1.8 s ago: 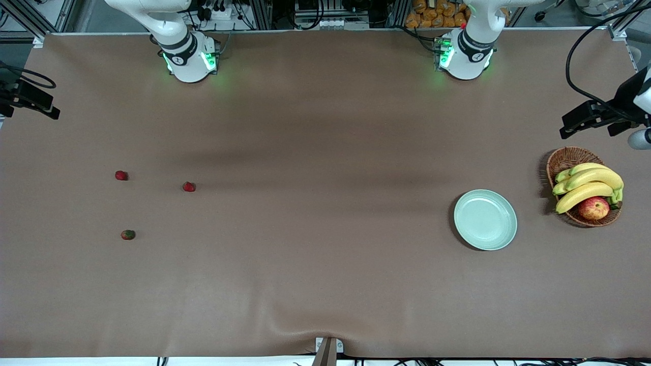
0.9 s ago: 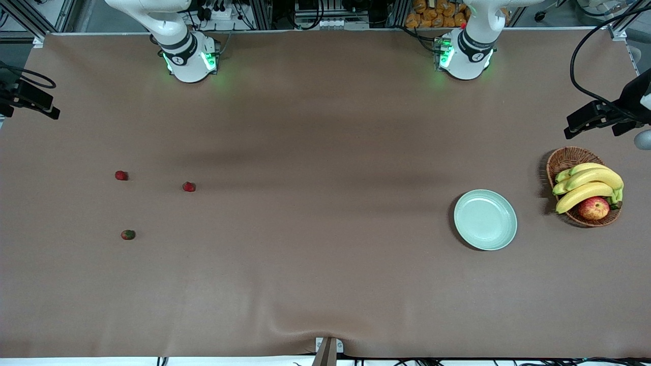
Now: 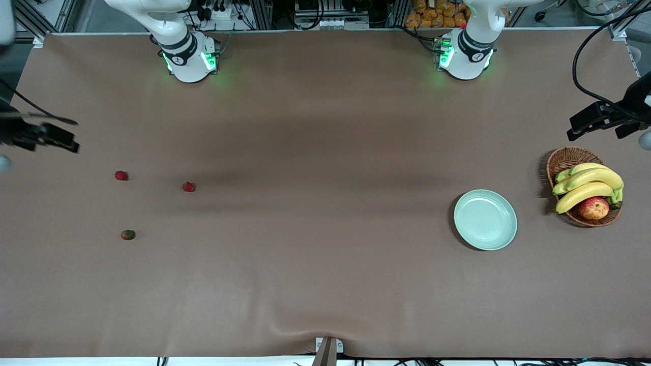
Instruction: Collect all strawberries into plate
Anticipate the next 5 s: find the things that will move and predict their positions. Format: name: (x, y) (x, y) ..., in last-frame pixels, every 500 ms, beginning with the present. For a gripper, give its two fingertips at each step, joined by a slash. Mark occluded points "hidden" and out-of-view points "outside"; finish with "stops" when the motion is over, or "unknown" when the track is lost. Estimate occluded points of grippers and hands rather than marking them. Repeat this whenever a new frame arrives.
robot's left gripper: (570, 138)/(615, 135) (571, 138)/(615, 135) (571, 139)/(615, 135) (571, 142)/(616, 139) (559, 149)/(603, 147) (538, 163)/(580, 163) (533, 166)/(575, 166) (537, 167)/(579, 167) (528, 177)/(570, 177) (497, 197)/(535, 200) (468, 209)/(506, 213)
robot's right gripper: (39, 148)/(78, 150) (101, 191)/(134, 190) (125, 192)/(156, 190) (145, 190)/(172, 184) (156, 186)/(182, 179) (175, 186)/(200, 177) (182, 191)/(207, 181) (173, 191)/(196, 181) (173, 191)/(197, 181) (180, 189)/(193, 183) (183, 190)/(191, 186)

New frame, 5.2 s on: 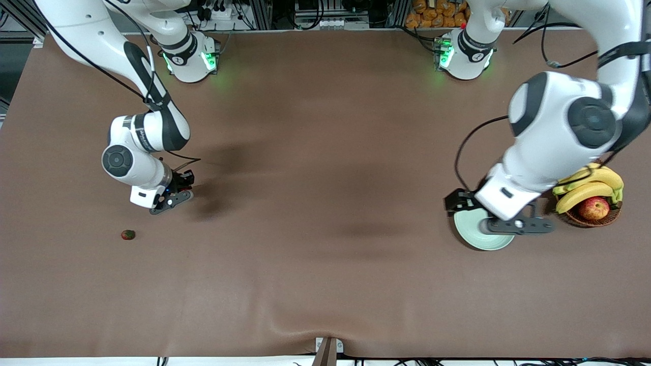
robot's left gripper: (450, 214)/(486, 214) (430, 218)/(465, 218) (431, 217)/(465, 217) (436, 219)/(470, 219) (437, 216)/(470, 214) (429, 211)/(461, 205) (406, 216)/(434, 206) (374, 213)/(399, 199) (344, 201)/(365, 185) (340, 192)/(357, 178) (341, 187)/(356, 176)
robot's right gripper: (180, 190)/(188, 186) (189, 189)/(197, 183) (227, 200)/(235, 194) (278, 209)/(287, 204) (320, 193)/(328, 189) (340, 181)/(349, 178) (333, 190)/(355, 181) (258, 215)/(286, 207) (164, 219)/(194, 217) (118, 226)/(148, 227) (98, 233)/(126, 232)

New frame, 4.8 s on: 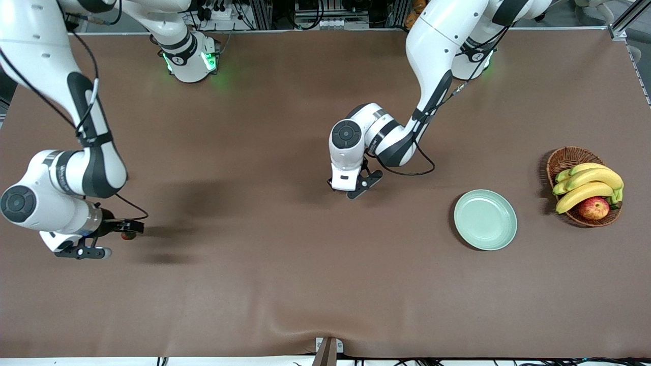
robot's left gripper: (340, 187)/(355, 175) (345, 185)/(352, 179) (355, 198)/(361, 193) (419, 215)/(427, 210) (464, 219)/(473, 216) (475, 219)/(483, 217) (486, 226)/(507, 219) (480, 219)/(511, 212) (461, 210)/(492, 204) (450, 203)/(481, 197) (440, 201)/(469, 195)
robot's right gripper: (111, 229)/(139, 230) (99, 235)/(126, 233) (108, 235)/(134, 233) (111, 234)/(137, 233) (121, 234)/(133, 234) (121, 239)/(131, 237) (172, 245)/(182, 239) (255, 228)/(264, 222) (314, 216)/(322, 211) (357, 196)/(366, 192) (356, 198)/(372, 190)

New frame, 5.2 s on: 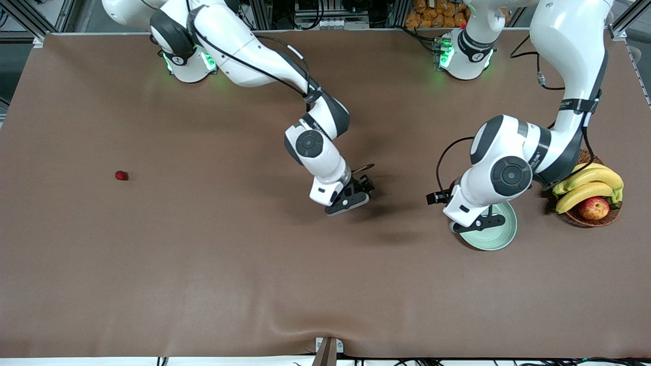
strawberry with green top: hidden (366, 192) hidden hidden hidden hidden hidden hidden (481, 202) stops
robot's left gripper: (434, 200)/(464, 195) (393, 200)/(420, 193) (364, 204)/(387, 195) (360, 204)/(381, 194) (358, 200)/(372, 192) (362, 200)/(371, 195) (402, 218)/(412, 213) (463, 220)/(474, 216) (473, 215)/(491, 211) (486, 214)/(517, 208) (479, 200)/(514, 195)
robot's right gripper: (344, 206)/(368, 196) (263, 223)/(293, 218) (164, 213)/(194, 212) (107, 193)/(133, 194) (106, 180)/(130, 176) (103, 180)/(126, 171) (113, 177)/(136, 168) (114, 176)/(133, 168) (118, 175)/(125, 171) (120, 205)/(128, 200) (180, 235)/(188, 229)

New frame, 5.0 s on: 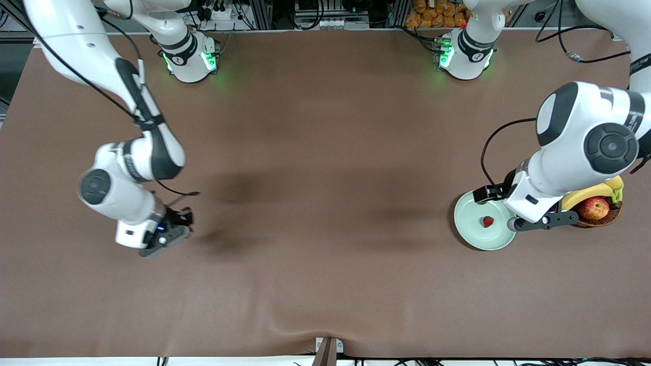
robot's left gripper: (479, 200)/(514, 195) (477, 197)/(512, 192) (470, 197)/(505, 193) (439, 205)/(473, 201) (408, 210)/(440, 204) (370, 212)/(399, 206) (342, 211)/(367, 201) (340, 211)/(360, 201) (345, 213)/(360, 206) (349, 217)/(357, 213) (398, 227)/(407, 222)
robot's right gripper: (180, 235)/(188, 229) (253, 237)/(262, 233) (319, 213)/(327, 211) (347, 202)/(355, 200) (345, 203)/(362, 198) (295, 221)/(323, 215) (177, 227)/(208, 223) (83, 189)/(118, 187) (36, 146)/(76, 146) (33, 129)/(74, 130) (31, 132)/(72, 132)

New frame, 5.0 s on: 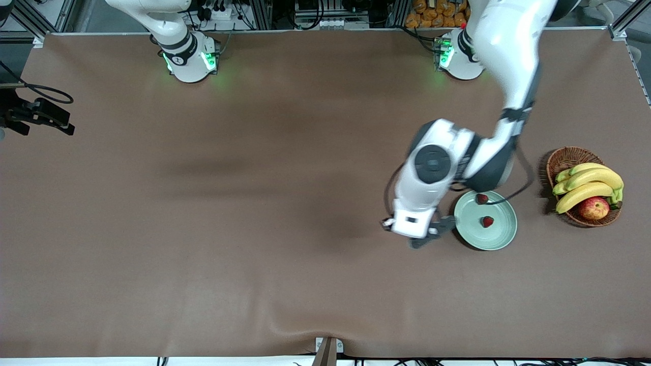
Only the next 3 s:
robot's left gripper: (398, 227)/(407, 222) (469, 223)/(480, 219) (480, 220)/(490, 217) (471, 222)/(487, 218) (497, 226)/(529, 217) (530, 192)/(568, 180) (548, 154)/(592, 150)

